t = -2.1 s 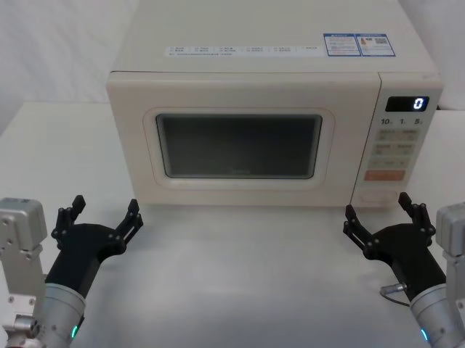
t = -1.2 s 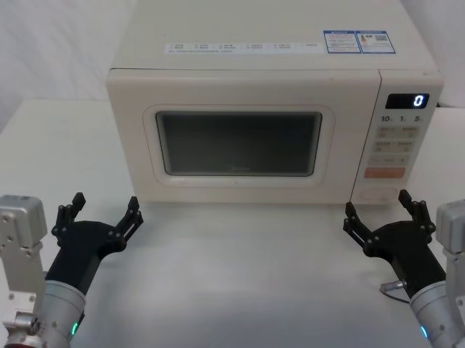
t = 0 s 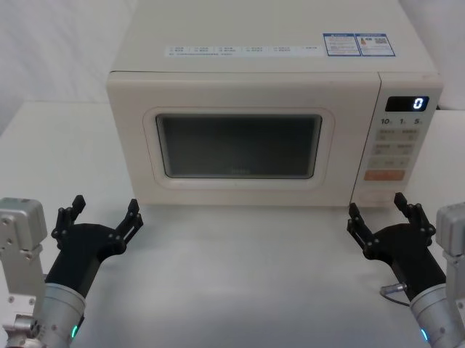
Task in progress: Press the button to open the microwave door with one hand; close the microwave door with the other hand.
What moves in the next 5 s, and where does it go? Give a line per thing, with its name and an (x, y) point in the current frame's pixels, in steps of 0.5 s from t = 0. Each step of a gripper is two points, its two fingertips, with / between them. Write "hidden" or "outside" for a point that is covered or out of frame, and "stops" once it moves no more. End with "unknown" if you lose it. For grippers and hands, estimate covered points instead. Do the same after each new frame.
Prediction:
right gripper: (353, 205)/(399, 195) (365, 202)/(387, 198) (371, 203)/(384, 200) (375, 203)/(381, 202) (374, 200)/(380, 199) stops

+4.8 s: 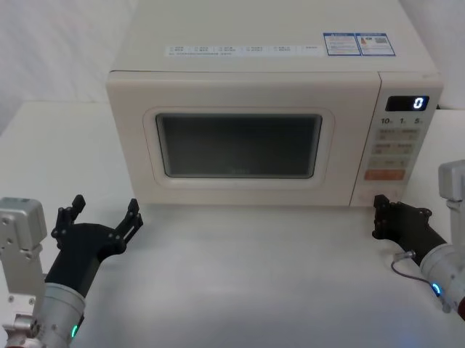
cream microwave door with window: (243, 137) (243, 137) (243, 137) (243, 146) (221, 182) (183, 211) (146, 210) stops
right gripper: (377, 197)/(383, 196) (375, 196)/(381, 195) (373, 191)/(379, 190) (369, 190)/(375, 188) (368, 191)/(374, 189) (371, 192)/(376, 191) (374, 194)/(380, 192) (383, 192)/(389, 191) (402, 187)/(408, 186) (436, 177)/(442, 176) (455, 170)/(460, 168)

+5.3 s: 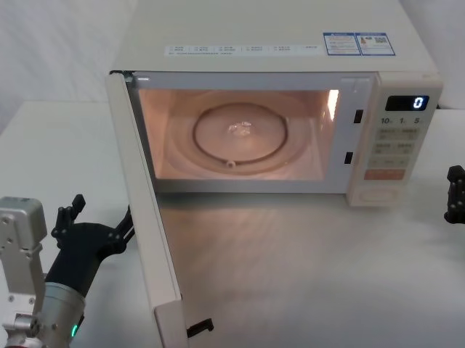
left gripper: (80, 197)/(134, 201) (80, 197)/(134, 201) (80, 197)/(134, 201) (80, 197)/(134, 201) (80, 197)/(134, 201) (80, 197)/(134, 201) (80, 197)/(134, 201) (87, 197)/(126, 200) (96, 198)/(116, 199) (102, 201)/(108, 202) (102, 201)/(108, 202)
right gripper: (452, 168)/(458, 167) (443, 169)/(463, 164) (432, 171)/(464, 162) (427, 173)/(464, 161) stops

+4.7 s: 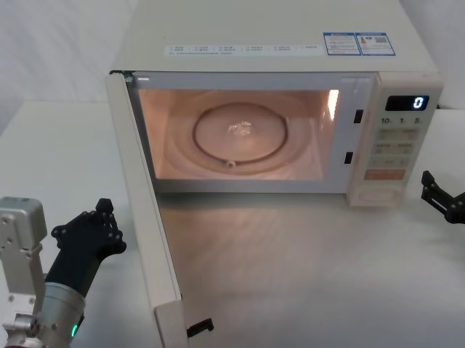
cream microwave door with window: (146, 210) (146, 210) (146, 210) (146, 210) (146, 210) (146, 210) (206, 210) (234, 185) (239, 175) (243, 162) (244, 149)
left gripper: (102, 201)/(108, 202) (102, 201)/(108, 202) (102, 201)/(108, 202) (108, 205)/(113, 206) (99, 190)/(105, 191) (87, 168)/(94, 170) (150, 170)/(155, 173) (219, 164)/(225, 168) (292, 165)/(298, 170) (298, 146)/(303, 150) (289, 121)/(295, 125)

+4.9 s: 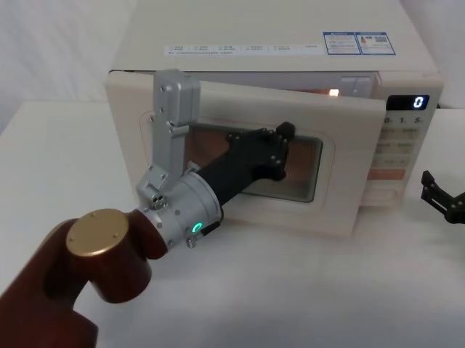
cream microwave door with window: (244, 152) (245, 141) (244, 139) stops
left gripper: (286, 125)/(292, 128) (299, 106)/(305, 109) (297, 97)/(303, 100) (296, 91)/(302, 94) (301, 102)/(307, 104) (264, 136)/(270, 139) (214, 158)/(219, 160) (164, 180)/(169, 182) (118, 199)/(124, 200) (100, 204)/(105, 204) (97, 202)/(102, 202)

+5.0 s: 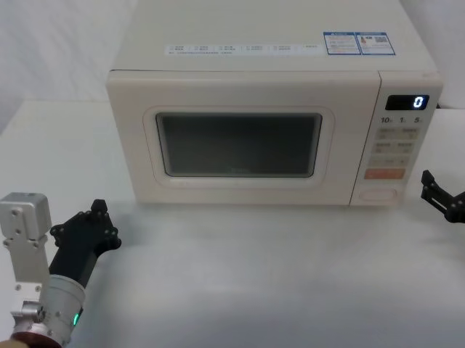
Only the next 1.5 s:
left gripper: (97, 202)/(102, 202) (89, 201)/(112, 202) (82, 199)/(121, 201) (76, 199)/(128, 201)

